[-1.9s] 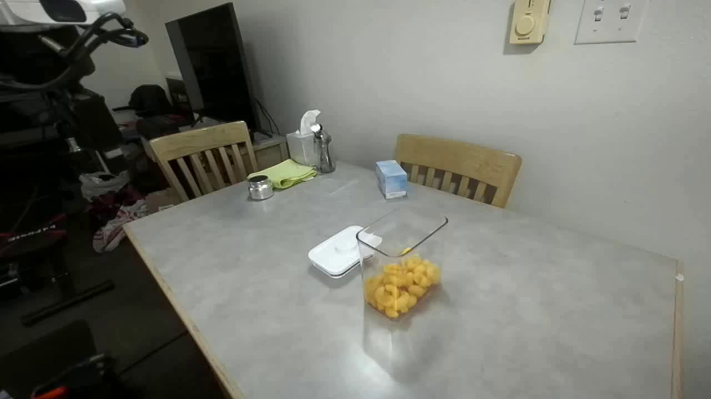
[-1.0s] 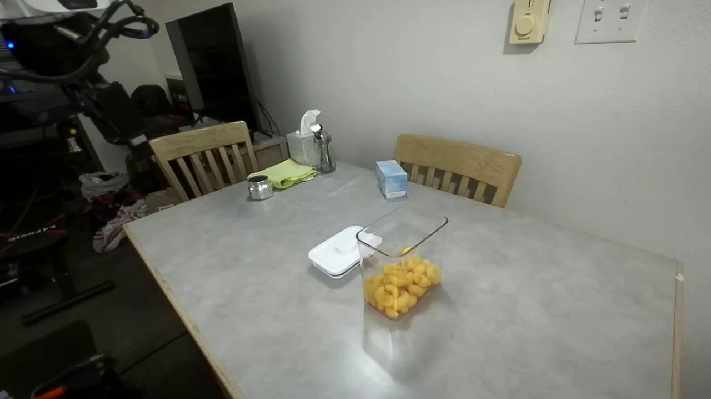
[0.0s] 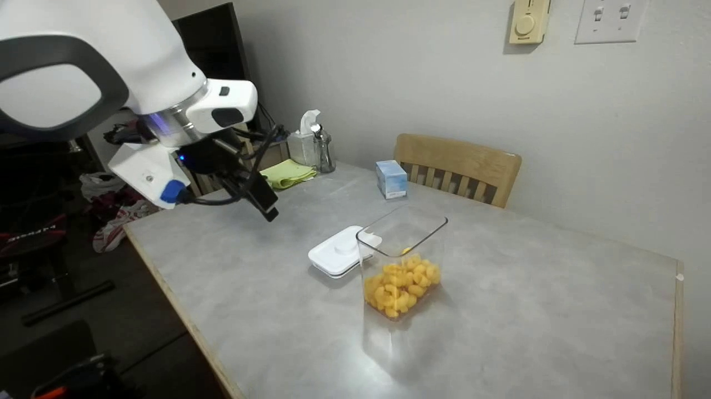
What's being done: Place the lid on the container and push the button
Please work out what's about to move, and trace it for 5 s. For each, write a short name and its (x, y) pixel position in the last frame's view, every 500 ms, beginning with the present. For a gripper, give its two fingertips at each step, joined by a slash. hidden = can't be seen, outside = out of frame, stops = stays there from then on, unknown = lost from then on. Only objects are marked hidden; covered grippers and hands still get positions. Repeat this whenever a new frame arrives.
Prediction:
black robot gripper: (239, 199)/(272, 218) (244, 197)/(277, 215) (263, 190)/(296, 207) (300, 187)/(333, 203) (314, 194)/(348, 209) (316, 195)/(349, 209) (331, 204)/(366, 213) (350, 221)/(385, 228) (353, 238)/(387, 244) (352, 239)/(386, 245) (348, 236)/(382, 243)

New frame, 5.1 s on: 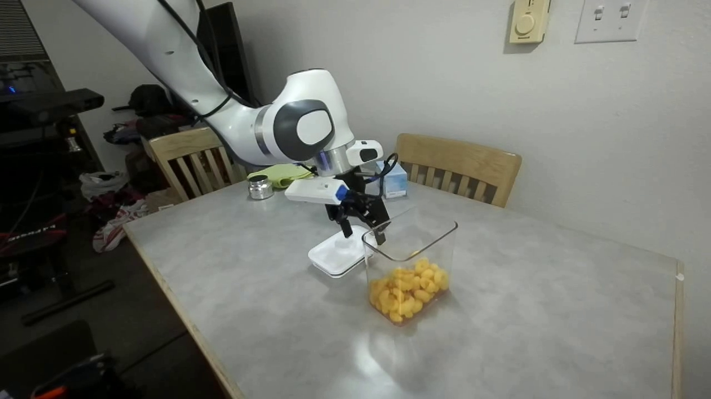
black robot gripper: (348, 236)/(381, 243) (343, 233)/(374, 244) (330, 234)/(359, 251) (323, 232)/(352, 251) (323, 232)/(353, 251) (325, 238)/(356, 256) (327, 240)/(358, 257) (328, 239)/(359, 255) (329, 238)/(361, 254) (333, 239)/(362, 255) (338, 241)/(363, 256)

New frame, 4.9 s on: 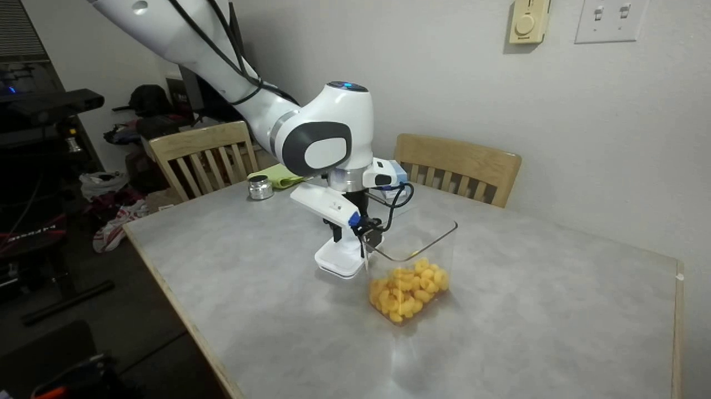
white lid with button: (349, 253) (352, 251) (361, 236) (379, 201) (398, 165) (397, 186) (398, 204) (400, 214) (400, 220) (416, 223) (419, 232)
black robot gripper: (337, 241)/(363, 257) (340, 241)/(362, 254) (349, 227)/(368, 238) (366, 192)/(386, 200) (383, 156)/(404, 163) (383, 175)/(401, 185) (383, 192)/(402, 203) (385, 200)/(410, 214) (385, 209)/(412, 221) (401, 214)/(428, 223) (404, 221)/(429, 233)

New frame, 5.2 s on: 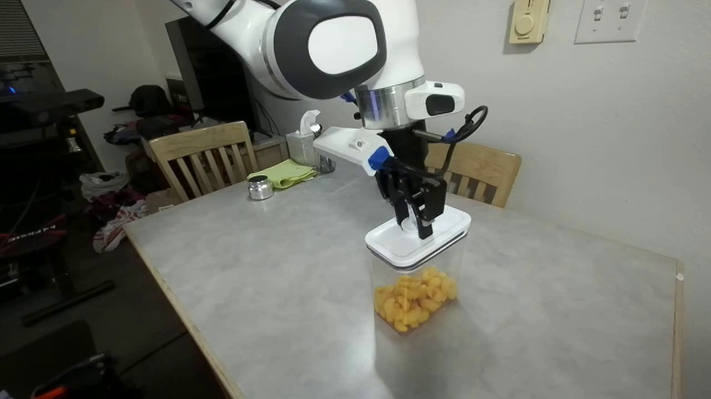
white lid with button: (418, 235) (400, 238) stops
clear container with yellow snacks: (417, 275) (400, 274) stops
black robot gripper: (402, 224)/(425, 237) (387, 225)/(407, 240) (382, 223)/(406, 238) (379, 218)/(410, 233) (373, 203)/(418, 222) (385, 206)/(404, 217) (398, 225)/(402, 228) (400, 227)/(404, 230) (401, 209)/(407, 212) (395, 171)/(406, 176) (379, 171)/(409, 183)

